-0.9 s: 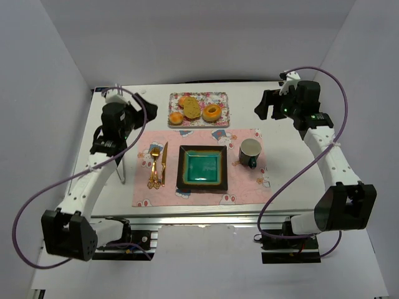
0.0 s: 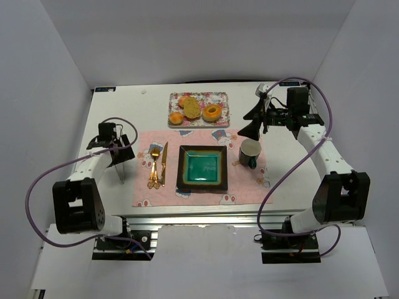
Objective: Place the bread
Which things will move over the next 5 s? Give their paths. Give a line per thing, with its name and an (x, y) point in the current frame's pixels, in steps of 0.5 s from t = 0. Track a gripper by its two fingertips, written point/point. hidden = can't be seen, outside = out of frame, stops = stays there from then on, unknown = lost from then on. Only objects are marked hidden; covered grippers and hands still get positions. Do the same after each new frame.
metal tongs: (120, 154) (119, 155) (119, 142) (144, 117) (164, 110) (173, 115) (174, 116) (171, 126) (179, 154) (183, 166) (183, 148)
bread slice: (191, 108) (191, 108) (191, 108) (191, 108) (191, 108) (192, 108) (192, 106) (193, 112) (205, 144) (210, 161) (208, 161)
robot's left gripper: (112, 164)/(129, 158) (111, 164)/(124, 160) (118, 160)/(118, 160) (144, 122)/(148, 119) (163, 114)/(168, 112) (172, 122)/(177, 120) (175, 121)/(177, 121) (170, 122)/(172, 121) (180, 164)/(182, 163) (180, 173)/(186, 170) (179, 156)/(185, 154)

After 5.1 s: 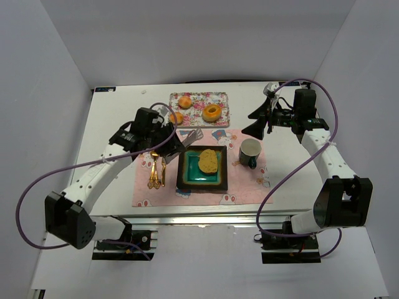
metal tongs: (183, 146) (189, 122) (190, 117) (191, 116) (192, 116) (193, 120) (193, 120) (183, 125) (173, 162) (171, 165) (162, 153)
orange bagel: (212, 113) (212, 113) (213, 113) (213, 113) (213, 113) (213, 112) (213, 112) (208, 110) (200, 149) (197, 154) (195, 154)
robot's left gripper: (180, 152)/(186, 150) (187, 127)/(193, 124) (187, 122)/(193, 119) (188, 121)/(194, 118) (189, 123)/(195, 120) (191, 126)/(195, 124) (193, 124)/(195, 122) (182, 131)/(185, 129) (173, 166)/(175, 165) (169, 172)/(175, 168) (164, 162)/(170, 159)

